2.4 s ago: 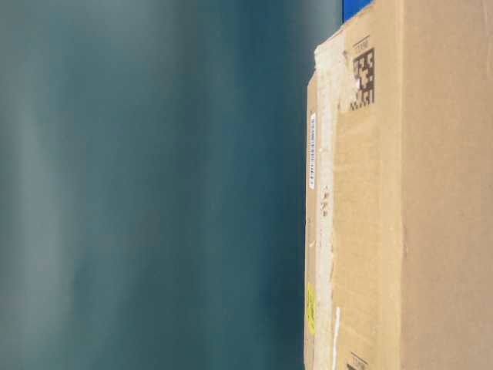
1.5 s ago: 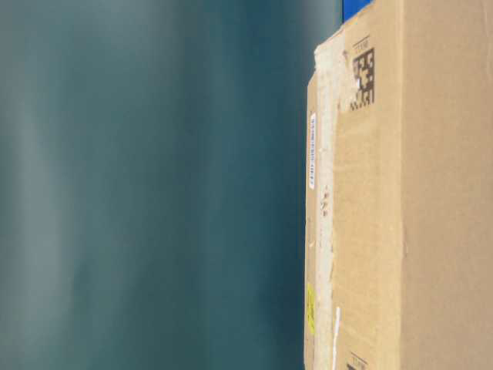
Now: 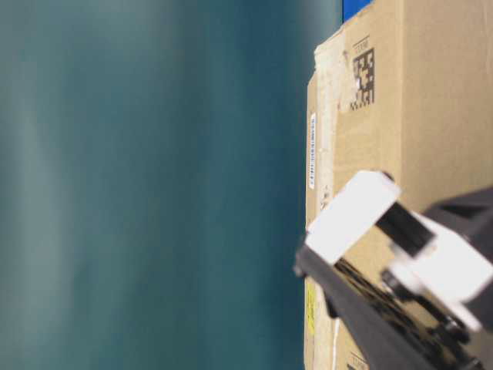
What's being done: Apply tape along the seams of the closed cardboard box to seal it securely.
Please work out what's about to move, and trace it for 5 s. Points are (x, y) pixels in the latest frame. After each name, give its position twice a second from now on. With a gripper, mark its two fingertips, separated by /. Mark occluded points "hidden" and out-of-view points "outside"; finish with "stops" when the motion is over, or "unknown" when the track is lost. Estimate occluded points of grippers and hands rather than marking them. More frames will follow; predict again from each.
strip of tan tape: hidden hidden hidden (360, 139) (303, 181) (288, 195) (302, 194) (310, 198) (311, 199) (312, 202) (314, 209)
left gripper: outside outside outside (288, 187)/(302, 202) (244, 223)/(256, 235) (238, 230)/(248, 239) (257, 229)/(266, 239) (271, 238)/(280, 249) (275, 240)/(283, 252) (281, 245)/(289, 257) (289, 251)/(296, 264)
right gripper: outside outside outside outside outside outside outside outside outside (208, 183)/(225, 184) (280, 205)/(299, 206)

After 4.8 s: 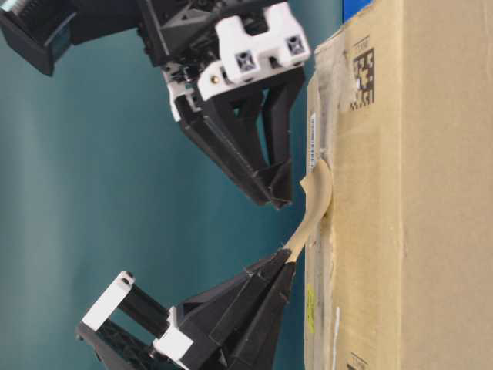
strip of tan tape: (313, 205) (317, 216) (316, 225) (318, 237) stops
left gripper: (287, 250)/(294, 262) (293, 254)/(300, 266) (297, 257)/(302, 269) (283, 246)/(320, 292) (277, 241)/(314, 288) (280, 245)/(315, 291) (267, 260)/(304, 300) (242, 272)/(276, 305) (163, 275)/(183, 286) (224, 243)/(233, 248) (301, 225)/(313, 232)
right gripper: (263, 203)/(283, 206) (307, 207)/(323, 207) (307, 207)/(323, 208) (307, 206)/(322, 207) (320, 207)/(336, 209) (322, 209)/(336, 211) (321, 206)/(336, 208) (305, 204)/(319, 205) (226, 210)/(234, 207) (239, 241)/(246, 238) (304, 256)/(311, 254)

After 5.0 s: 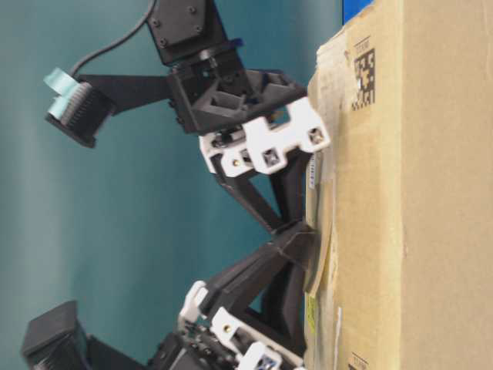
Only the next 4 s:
strip of tan tape: (321, 239) (335, 240) (333, 239) (332, 239) (335, 239) (341, 239) (346, 240) (338, 240) (334, 239)
left gripper: (303, 224)/(314, 232) (325, 245)/(333, 252) (312, 264)/(321, 270) (311, 266)/(320, 272) (327, 242)/(337, 248) (338, 253)/(349, 260) (342, 283)/(353, 290) (334, 297)/(346, 304) outside
right gripper: (305, 257)/(312, 254) (320, 244)/(328, 242) (297, 223)/(305, 220) (292, 222)/(300, 219) (315, 251)/(323, 249) (333, 246)/(341, 244) (342, 218)/(350, 215) (305, 169)/(314, 166) (211, 98)/(220, 96)

